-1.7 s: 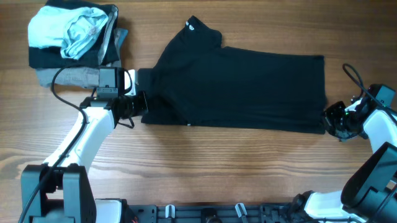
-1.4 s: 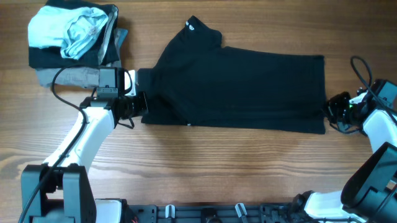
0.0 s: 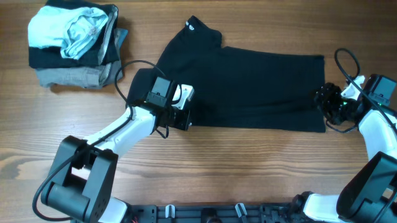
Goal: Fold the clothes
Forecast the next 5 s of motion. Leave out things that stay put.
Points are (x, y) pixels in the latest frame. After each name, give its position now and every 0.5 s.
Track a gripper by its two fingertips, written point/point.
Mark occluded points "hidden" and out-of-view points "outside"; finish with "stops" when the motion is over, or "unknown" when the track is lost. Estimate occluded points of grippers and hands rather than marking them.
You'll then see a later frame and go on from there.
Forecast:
black shirt: (231, 86) (232, 86) (232, 86) (232, 86) (229, 92) (221, 107) stops
robot's left gripper: (191, 118)/(191, 119) (194, 93)/(194, 93) (165, 95)/(187, 97) (133, 121)/(156, 116) (144, 123)/(144, 123) (122, 125)/(139, 116) (156, 56)/(175, 56) (184, 37)/(200, 45) (191, 39)/(191, 39) (183, 51)/(183, 51) (180, 55)/(181, 55)
robot's right gripper: (309, 91)/(320, 104) (309, 91)/(320, 104) (306, 107)/(317, 123) (304, 116)/(317, 132) (308, 138)/(308, 138) (315, 136)/(326, 151) (314, 84)/(325, 94) (315, 86)/(326, 95) (327, 86)/(339, 95) (331, 76)/(342, 83) (307, 71)/(321, 77)

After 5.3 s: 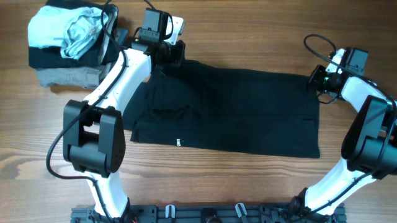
black shirt: (222, 110) (219, 117) (217, 123) (217, 123) (216, 123) (212, 122) (210, 120) (210, 117) (207, 116) stops
robot's left gripper: (179, 51)/(180, 51) (166, 78)/(166, 78) (158, 107)/(159, 108) (147, 121)/(158, 122) (164, 106)/(165, 106) (151, 116)/(157, 114) (147, 118)/(158, 115) (137, 92)/(151, 89) stops
robot's right gripper: (313, 77)/(314, 77) (322, 91)/(322, 91) (324, 113)/(327, 116) (312, 102)/(328, 114) (314, 112)/(331, 131) (298, 114)/(309, 125) (299, 129)/(299, 130) (296, 111)/(297, 112) (232, 112)/(239, 113) (250, 115)/(261, 118) (233, 131)/(233, 131)

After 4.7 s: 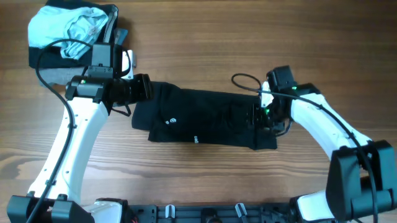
robot's right gripper: (244, 124)/(258, 126) (227, 134)/(231, 133) (223, 111)/(236, 104) (222, 111)/(232, 101) (228, 87)/(228, 87) (223, 98)/(237, 92) (206, 114)/(206, 114) (211, 111)/(223, 115) (212, 117)/(226, 124) (215, 115)/(222, 121) (214, 130)/(214, 130)

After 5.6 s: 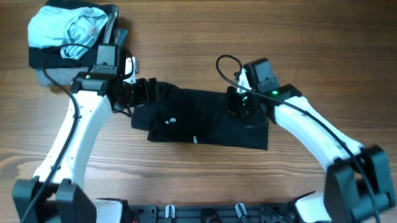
black shirt: (200, 116) (200, 116) (209, 116) (220, 117) (231, 117) (235, 118) (237, 119) (237, 119) (236, 119) (236, 118) (239, 117)
robot's left gripper: (132, 101)/(160, 95) (137, 109)/(161, 104) (163, 115)/(174, 114) (167, 103)/(168, 103) (232, 108)/(242, 112) (216, 93)/(237, 97) (204, 98)/(207, 98) (205, 101)/(209, 101) (204, 100)/(211, 101) (202, 100)/(213, 101) (200, 100)/(215, 102)
robot's right gripper: (217, 107)/(217, 107) (213, 117)/(213, 117) (213, 117)/(213, 117) (247, 104)/(247, 104) (280, 102)/(280, 102) (262, 105)/(280, 116) (255, 117)/(258, 118) (254, 103)/(254, 103) (247, 116)/(263, 121) (252, 118)/(252, 118) (262, 112)/(278, 116)

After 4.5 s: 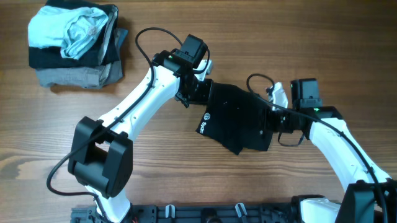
black shirt: (236, 118) (239, 117) (239, 117) (239, 118) (235, 117) (234, 113) (233, 108) (233, 104) (215, 93) (121, 46) (68, 23)
robot's left gripper: (202, 100)/(213, 101) (200, 100)/(215, 102) (215, 93)/(215, 93) (228, 100)/(231, 99) (211, 103)/(214, 102) (210, 98)/(210, 98) (194, 101)/(216, 90) (209, 104)/(228, 96) (217, 106)/(218, 105) outside (54, 52)/(65, 30)
robot's right gripper: (252, 118)/(252, 118) (262, 112)/(278, 116) (264, 120)/(264, 120) (260, 118)/(261, 118) (254, 127)/(254, 127) (256, 112)/(256, 112) (252, 111)/(252, 111) (251, 115)/(251, 115) (252, 119)/(252, 119) (257, 106)/(257, 106) (257, 110)/(257, 110)

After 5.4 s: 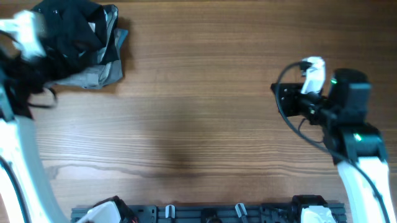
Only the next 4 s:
robot's left gripper: (63, 54)/(94, 48) (91, 78)/(130, 88) (91, 78)/(130, 88) (91, 78)/(130, 88) (91, 78)/(130, 88) (81, 82)/(126, 97) (107, 112)/(143, 123) (117, 115)/(149, 126) (117, 115)/(149, 126)
robot's right gripper: (272, 86)/(273, 85) (268, 90)/(296, 84) (274, 103)/(311, 87) (264, 125)/(296, 112) stops

